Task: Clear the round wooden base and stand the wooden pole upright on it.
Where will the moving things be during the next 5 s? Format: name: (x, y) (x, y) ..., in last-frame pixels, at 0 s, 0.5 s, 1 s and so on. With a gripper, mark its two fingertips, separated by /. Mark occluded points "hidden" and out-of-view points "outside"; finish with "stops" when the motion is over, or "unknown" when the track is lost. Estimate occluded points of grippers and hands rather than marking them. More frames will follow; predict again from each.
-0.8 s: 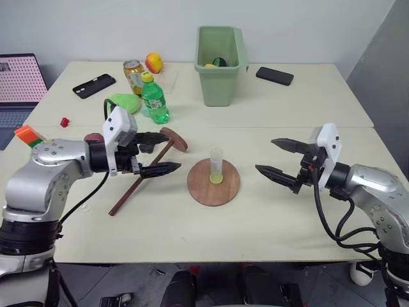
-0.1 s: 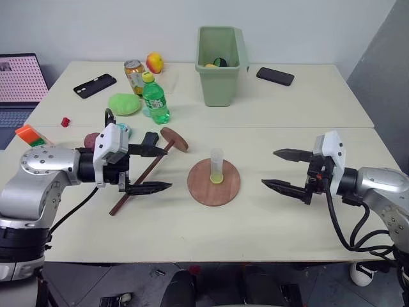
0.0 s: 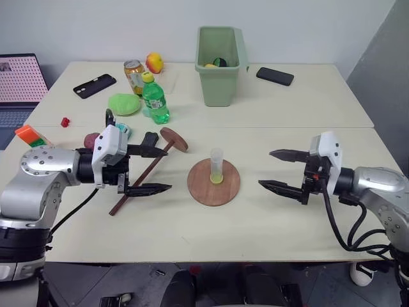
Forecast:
clear plastic cylinder with yellow base: (217, 166) (217, 166) (215, 166) (213, 168) (245, 147) (277, 126) (286, 123) (288, 123) (290, 123) stops
wooden pole with round disc top: (156, 161) (156, 161) (155, 161) (154, 161) (151, 162) (148, 163) (149, 163) (150, 162) (152, 161) (152, 159) (159, 120)
left gripper: (173, 186)/(168, 154) (170, 195)/(170, 161) (171, 195)/(171, 161) (171, 196)/(171, 162) (172, 197)/(172, 163) (174, 198)/(173, 164) (174, 197)/(174, 163) (161, 186)/(156, 156) (156, 177)/(153, 142) (156, 170)/(153, 146) (170, 135)/(166, 126)
right gripper: (258, 181)/(269, 153) (242, 177)/(254, 151) (219, 175)/(229, 155) (201, 171)/(208, 161) (234, 147)/(244, 139) (267, 123)/(280, 118) (274, 133)/(297, 127) (259, 174)/(270, 151) (246, 206)/(250, 172) (243, 216)/(243, 178) (240, 208)/(242, 170)

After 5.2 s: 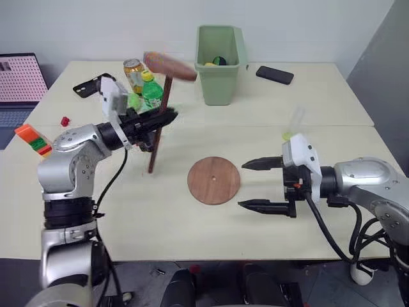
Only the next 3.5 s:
wooden pole with round disc top: (165, 96) (200, 103) (223, 110) (228, 116) (214, 122) (207, 129) (213, 127) (214, 126)
left gripper: (178, 113)/(174, 109) (213, 119)/(209, 114) (235, 124)/(232, 119) (240, 130)/(236, 125) (230, 136)/(226, 132) (224, 143)/(220, 138) (228, 166)/(220, 154) (225, 152)/(210, 128)
right gripper: (238, 203)/(241, 166) (238, 196)/(243, 162) (241, 190)/(248, 157) (242, 189)/(249, 157) (244, 191)/(250, 159) (244, 191)/(251, 159) (243, 187)/(251, 155) (242, 185)/(250, 153)

